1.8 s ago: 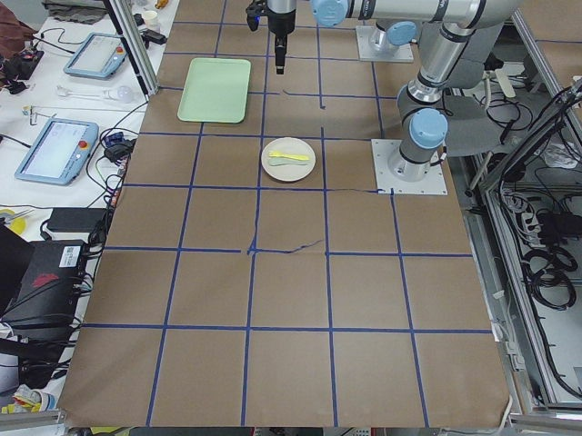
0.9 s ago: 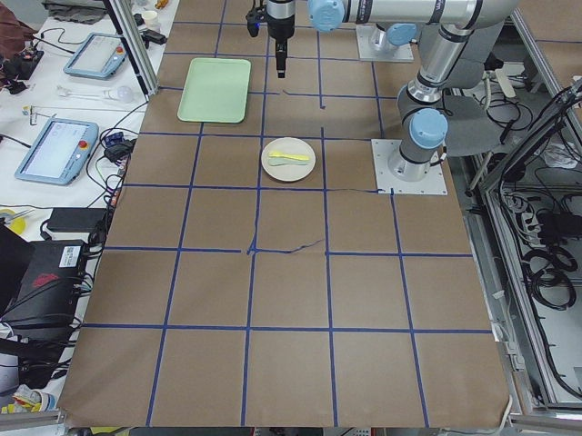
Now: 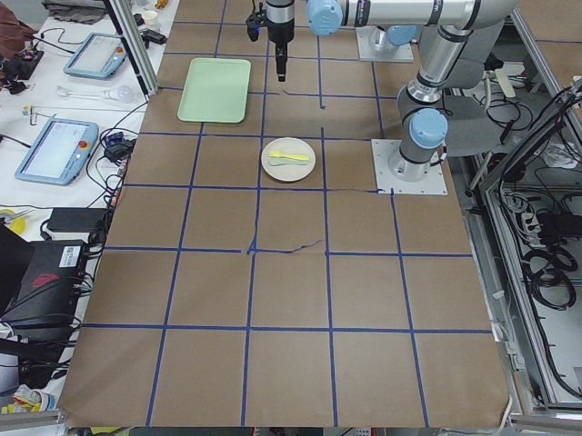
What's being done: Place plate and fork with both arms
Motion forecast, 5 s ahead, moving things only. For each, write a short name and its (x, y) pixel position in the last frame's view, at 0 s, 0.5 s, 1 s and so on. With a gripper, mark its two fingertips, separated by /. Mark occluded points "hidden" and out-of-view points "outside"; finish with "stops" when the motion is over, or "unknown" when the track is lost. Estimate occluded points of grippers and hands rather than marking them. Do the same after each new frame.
robot's left gripper: (282, 83)/(282, 65) (281, 83)/(281, 66) (279, 82)/(279, 64) (277, 87)/(277, 69) (277, 97)/(275, 78) (277, 129)/(274, 108) (277, 160)/(276, 139) (279, 184)/(280, 161) (282, 188)/(282, 166) (286, 187)/(285, 171) (287, 187)/(286, 172)

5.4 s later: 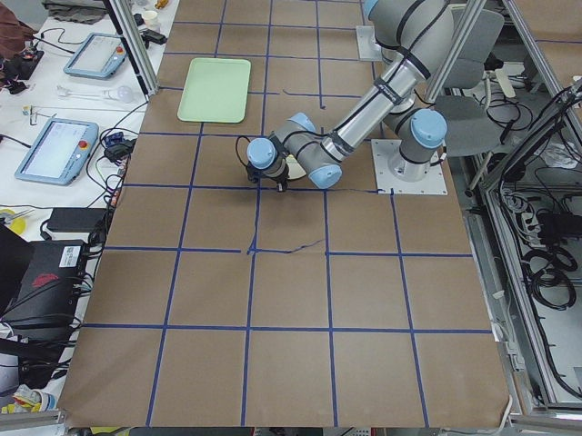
white round plate: (288, 159) (283, 156) (262, 142) (243, 130) hidden hidden hidden hidden hidden (219, 87) (219, 87)
yellow plastic fork: (288, 156) (283, 153) (262, 140) (243, 128) hidden hidden hidden hidden hidden hidden (219, 86)
pale green spoon: (286, 163) (282, 159) hidden hidden hidden hidden hidden hidden hidden (220, 92) (220, 92)
robot's left gripper: (287, 181)/(287, 179) (284, 179)/(284, 178) (269, 171)/(269, 169) (242, 149)/(242, 148) (226, 123)/(226, 122) (222, 111)/(222, 110) (216, 105)/(216, 104) (217, 106)/(217, 105) (217, 108)/(218, 99) (219, 99)/(223, 80) (239, 79)/(243, 60)

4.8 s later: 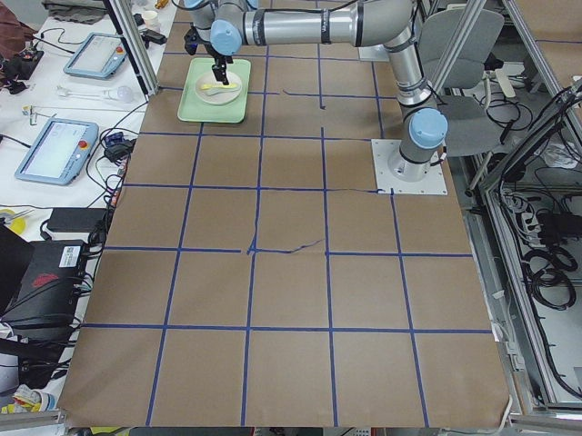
robot's left gripper: (230, 84)/(234, 64) (253, 70)/(256, 52) (264, 78)/(266, 60) (269, 80)/(271, 62) (273, 88)/(274, 71) (275, 91)/(276, 74) (274, 93)/(275, 75) stops
robot's right gripper: outside outside (223, 29)/(226, 17) (217, 71)/(219, 60) (217, 85)/(218, 77) (219, 88)/(220, 80) (219, 87)/(219, 79) (219, 87)/(219, 79) (220, 88)/(220, 81) (221, 90)/(221, 83) (222, 89)/(222, 86)

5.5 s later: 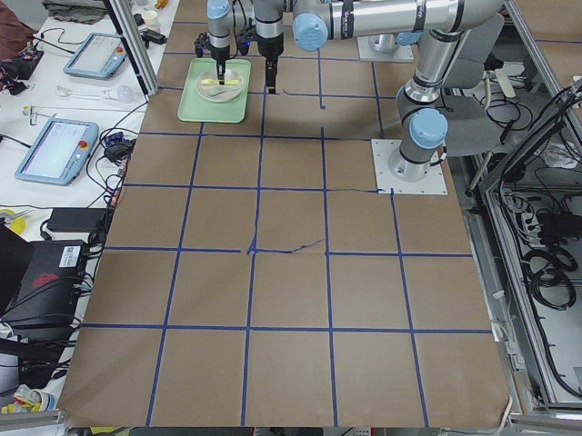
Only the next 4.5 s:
yellow plastic fork: (220, 82) (221, 66) (221, 61) (221, 64) stops
robot's right gripper: (221, 84)/(221, 82) (217, 68)/(218, 65) (225, 65)/(226, 63) (223, 68)/(224, 66) (224, 69)/(225, 64) (229, 55)/(232, 43) (244, 23)/(247, 10) outside outside outside

